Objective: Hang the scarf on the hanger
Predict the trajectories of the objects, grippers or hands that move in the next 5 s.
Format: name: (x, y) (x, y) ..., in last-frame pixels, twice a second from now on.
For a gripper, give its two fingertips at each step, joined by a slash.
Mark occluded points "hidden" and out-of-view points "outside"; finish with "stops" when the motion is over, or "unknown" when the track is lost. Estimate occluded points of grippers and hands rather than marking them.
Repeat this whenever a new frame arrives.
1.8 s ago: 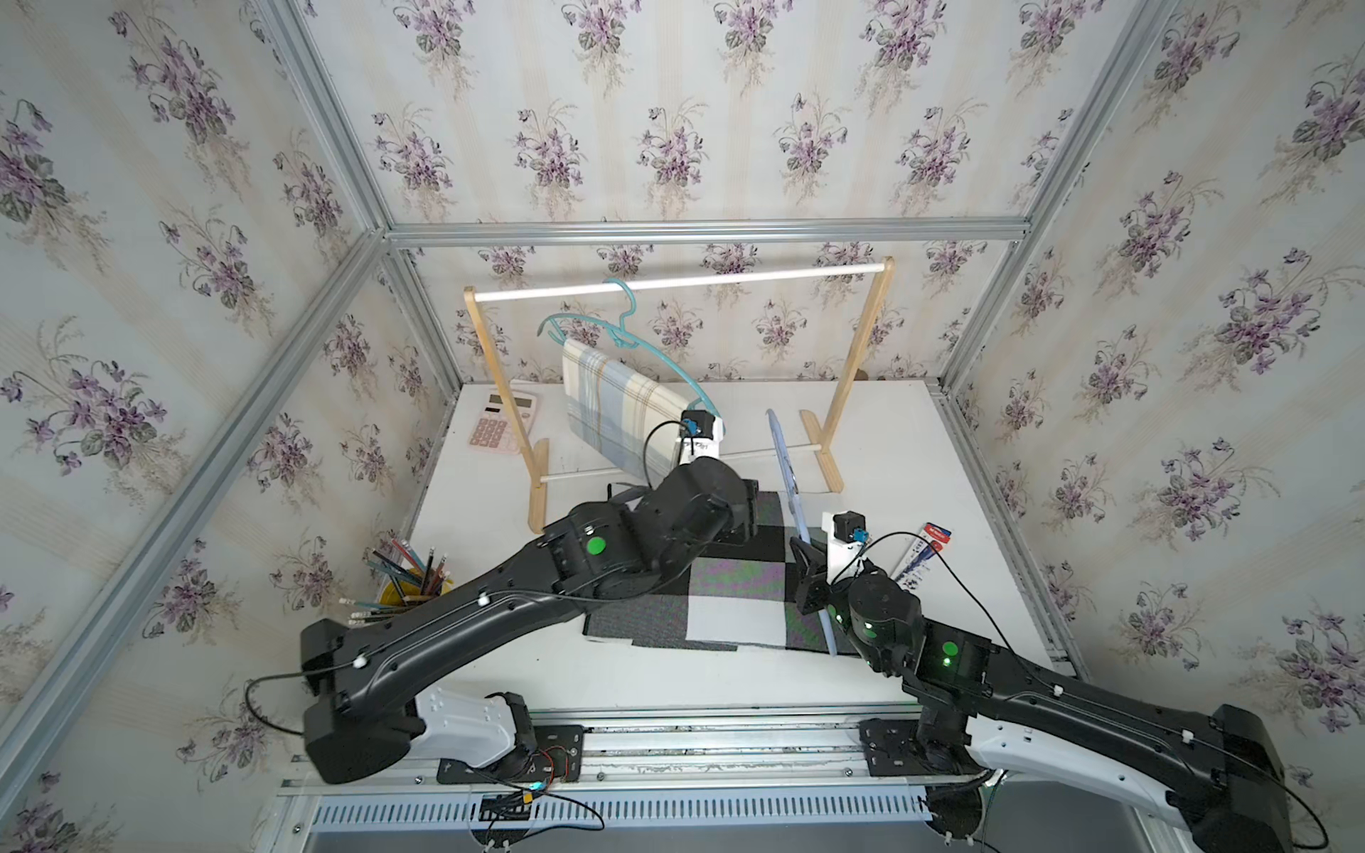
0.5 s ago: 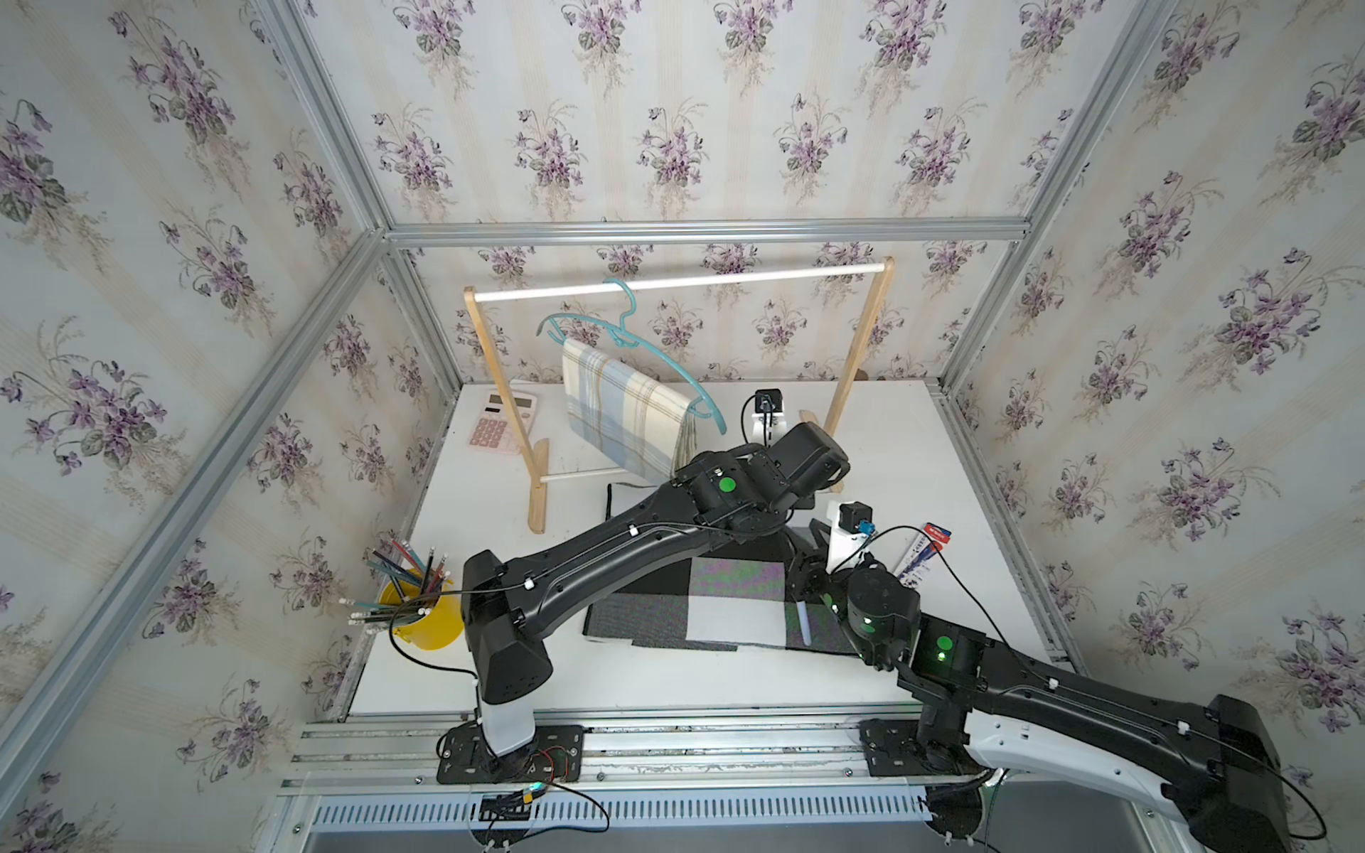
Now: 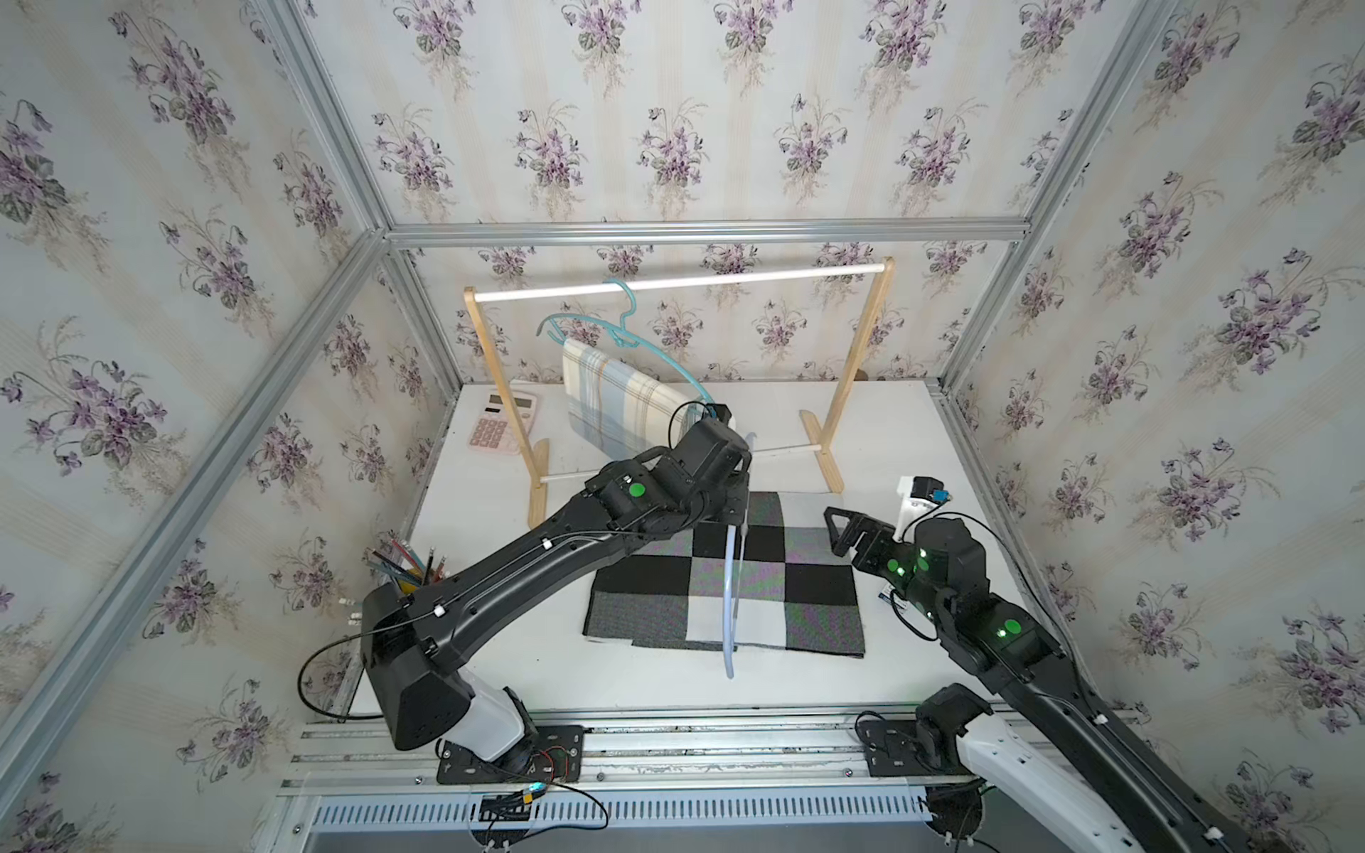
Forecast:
black and grey checked scarf: (723, 569) (723, 569) (728, 566) (731, 565) (732, 565) (717, 565) (701, 567) (690, 569) stops
light blue hanger: (734, 563) (706, 576) (709, 570) (722, 575) (730, 578) (733, 582) (730, 589) (726, 595) (726, 595) (722, 593) (729, 584)
robot's left gripper: (732, 488)/(734, 488) (691, 513)/(692, 513) (689, 508)/(691, 508) (699, 510)/(700, 510) (709, 512)/(710, 512) (696, 525)/(698, 525) (697, 526)/(699, 526) (705, 533)/(706, 533) (702, 530)/(703, 530) (694, 531)/(696, 531) (726, 513)/(728, 513)
robot's right gripper: (826, 512)/(869, 527) (829, 554)/(862, 579) (834, 558)/(844, 565) (837, 546)/(845, 551) (839, 561)/(864, 576) (809, 543)/(811, 544) (728, 576)/(730, 577) (716, 540)/(717, 542) (705, 543)/(722, 567) (738, 554)/(765, 575) (768, 588)/(808, 584)

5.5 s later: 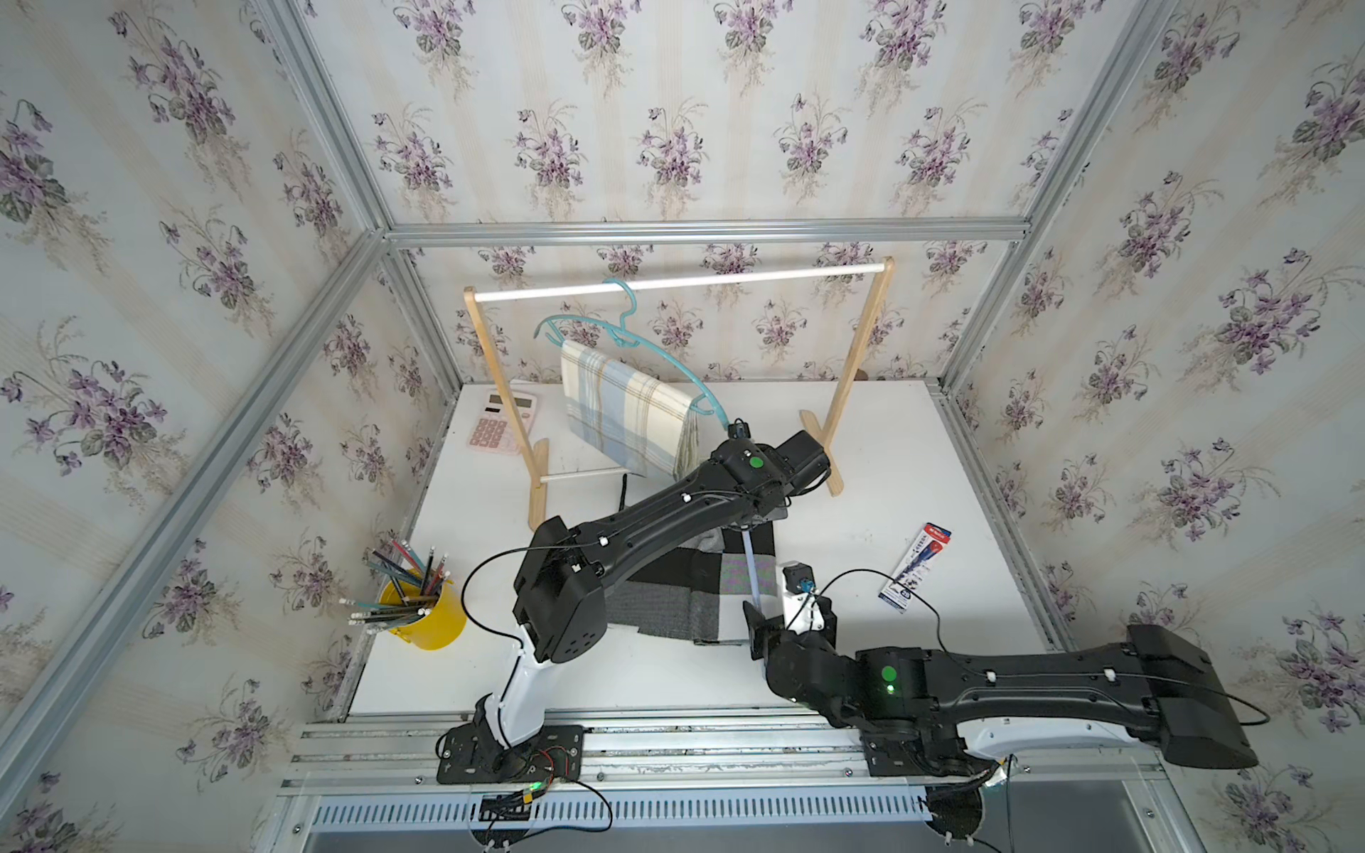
black and grey checked scarf: (687, 569) (689, 567) (690, 566) (691, 565) (691, 565) (691, 565) (714, 550) (758, 519) (772, 523) (787, 513) (824, 511)
light blue hanger: (751, 572) (757, 572) (764, 569) (771, 567) (774, 565) (774, 567) (796, 542) (822, 482) (843, 478) (865, 464) (880, 461)
robot's left gripper: (741, 504)/(743, 504) (738, 504)/(740, 504) (745, 503)/(746, 503) (698, 489)/(762, 485) (664, 558)/(706, 558) (692, 561)/(721, 560) (713, 530)/(715, 530) (706, 505)/(708, 505) (719, 540)/(721, 540) (701, 538)/(703, 538) (715, 544)/(740, 536)
robot's right gripper: (746, 604)/(791, 590) (744, 572)/(776, 567) (755, 570)/(762, 569) (770, 569)/(777, 568) (773, 570)/(780, 570) (773, 572)/(780, 572) (805, 545)/(812, 545) (856, 486)/(864, 485) (868, 479)/(875, 479) (907, 453)/(915, 453) (915, 452)/(923, 452)

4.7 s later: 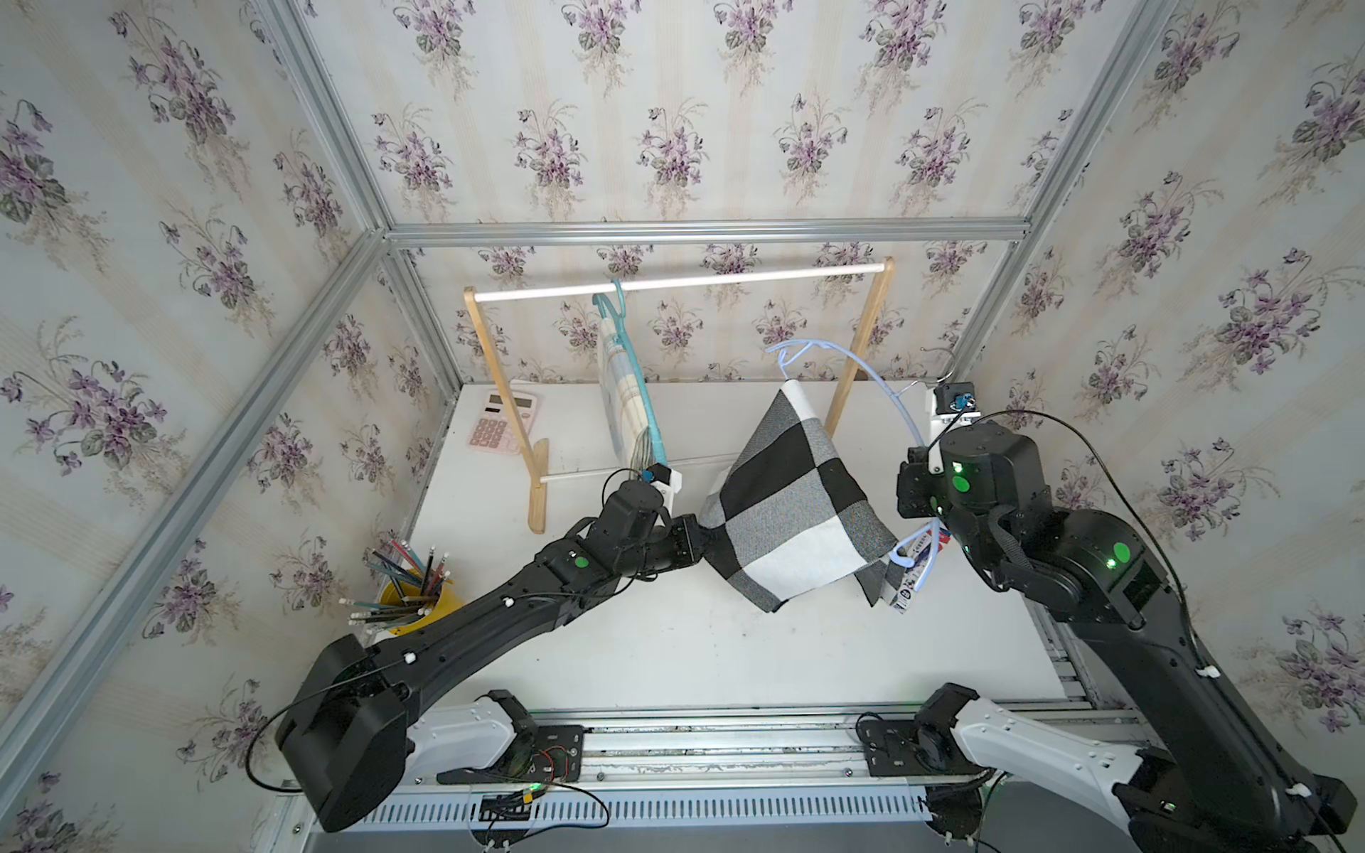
black and grey checked scarf: (793, 510) (845, 512) (834, 519) (823, 526) (815, 531) (809, 505) (776, 426) (746, 415) (746, 412) (759, 400) (761, 406)
light blue hanger: (874, 458) (883, 463) (871, 464) (862, 464) (866, 462) (857, 446) (806, 377) (772, 359) (769, 358) (780, 356) (781, 359)
robot's left gripper: (712, 537)/(714, 537) (714, 544)/(743, 537) (725, 502)/(756, 503) (768, 445)/(804, 442) (776, 430)/(791, 427) (753, 413)/(800, 411) (628, 489)/(672, 500) (605, 519)/(649, 530) (610, 527)/(653, 537) (612, 529)/(656, 537) (565, 531)/(616, 532)
robot's right gripper: (911, 451)/(920, 451) (916, 458)/(924, 457) (895, 461)/(903, 459) (887, 457)/(895, 454) (893, 461)/(901, 458) (889, 444)/(897, 441) (839, 369)/(846, 367) (796, 348)/(803, 346) (790, 355)/(796, 353) (768, 366)/(812, 354) (817, 434)/(881, 429)

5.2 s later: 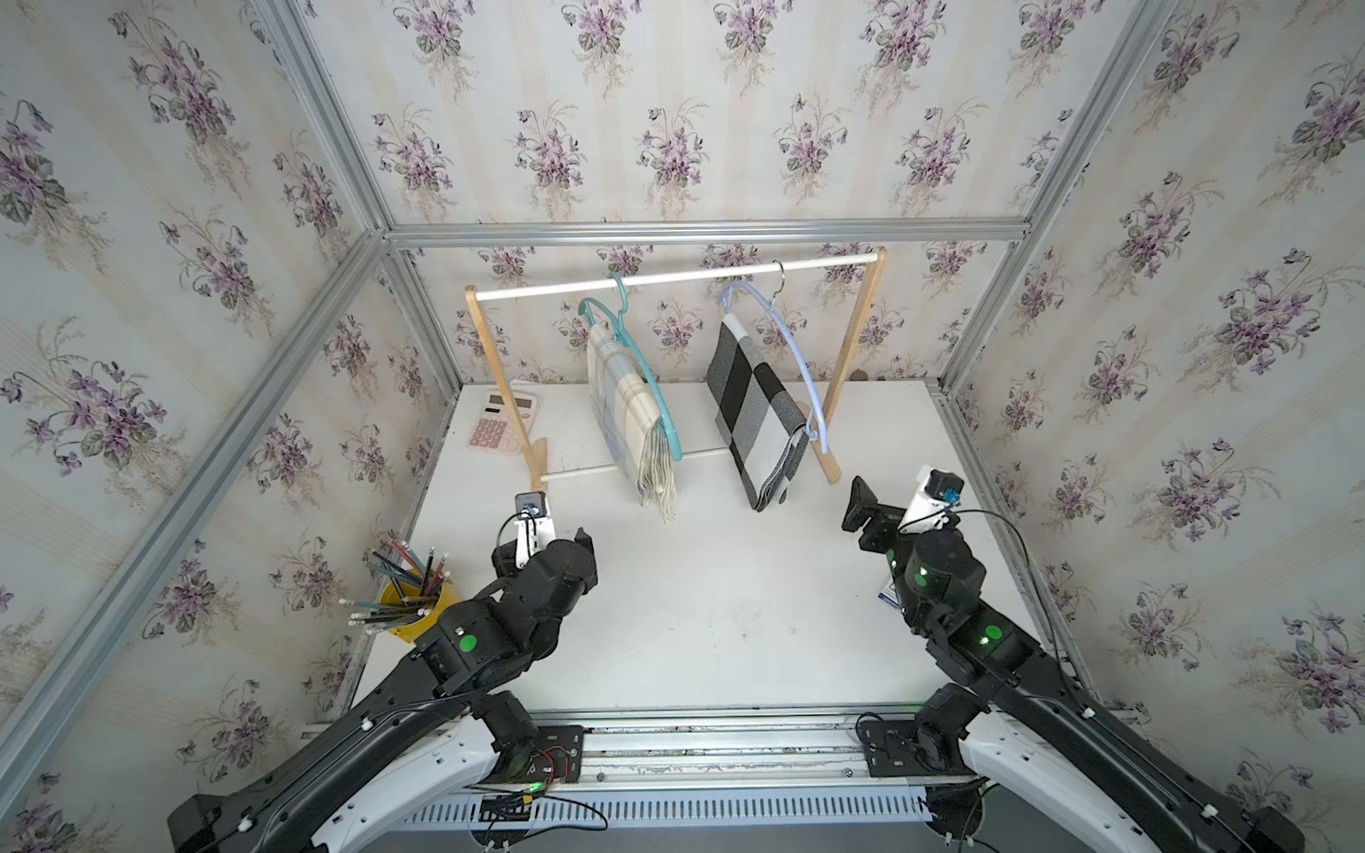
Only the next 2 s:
robot's left gripper: (528, 538)/(582, 532) (496, 527)/(543, 519) (508, 509)/(553, 506) (511, 496)/(556, 492) (511, 496)/(556, 492)
robot's right gripper: (854, 480)/(914, 491) (874, 490)/(933, 502) (867, 509)/(924, 514) (881, 482)/(936, 492) (880, 483)/(934, 493)

